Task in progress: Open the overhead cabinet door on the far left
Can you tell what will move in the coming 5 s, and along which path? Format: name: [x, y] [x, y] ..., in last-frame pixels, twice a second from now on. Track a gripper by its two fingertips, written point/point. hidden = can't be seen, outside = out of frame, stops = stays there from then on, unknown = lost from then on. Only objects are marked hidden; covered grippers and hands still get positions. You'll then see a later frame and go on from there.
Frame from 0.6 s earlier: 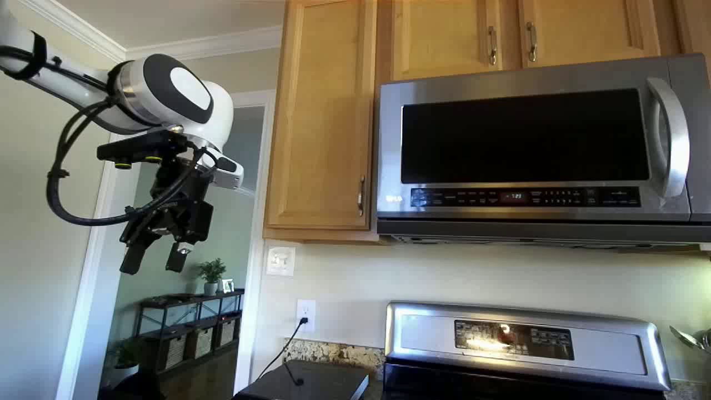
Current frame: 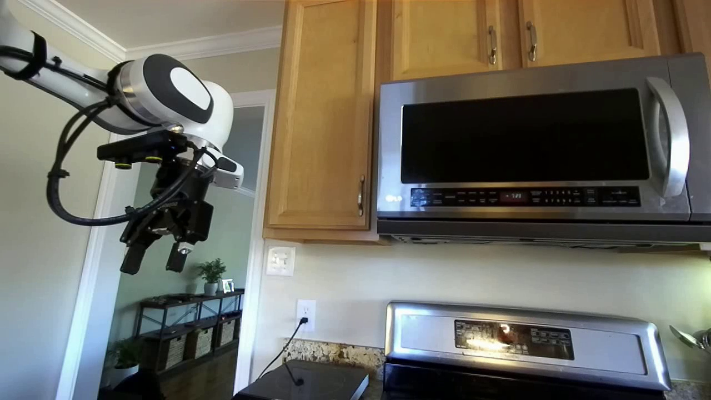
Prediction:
gripper: [174, 271]/[132, 273] [219, 273]/[182, 274] [268, 253]/[235, 253] [274, 246]/[242, 247] [294, 235]/[263, 236] [330, 213]/[300, 216] [349, 205]/[321, 211] [366, 195]/[339, 203] [373, 196]/[353, 202] [366, 200]/[359, 203] [366, 200]/[360, 202]

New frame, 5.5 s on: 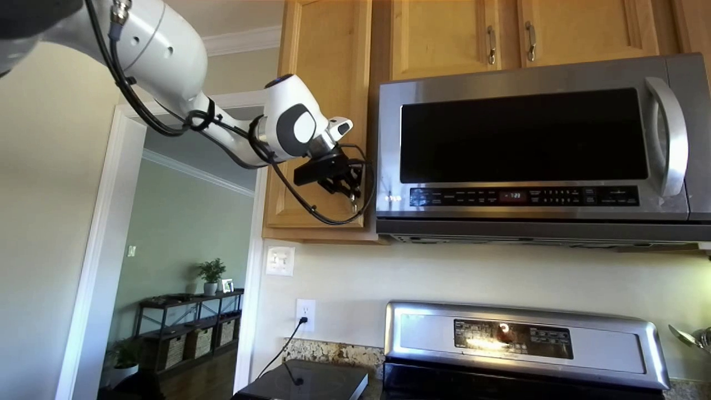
tall wooden cabinet door: [322, 112] [312, 111] [296, 109] [285, 108] [282, 108] [282, 108] [280, 108] [277, 108] [266, 108] [252, 108] [239, 108]
gripper: [359, 197]/[352, 198] [335, 189]/[318, 195] [303, 185]/[270, 198] [275, 183]/[239, 196] [278, 135]/[241, 148] [284, 124]/[245, 131] [330, 156]/[294, 161] [346, 191]/[315, 192] [318, 201]/[289, 201] [300, 206]/[270, 205] [274, 220]/[243, 217]

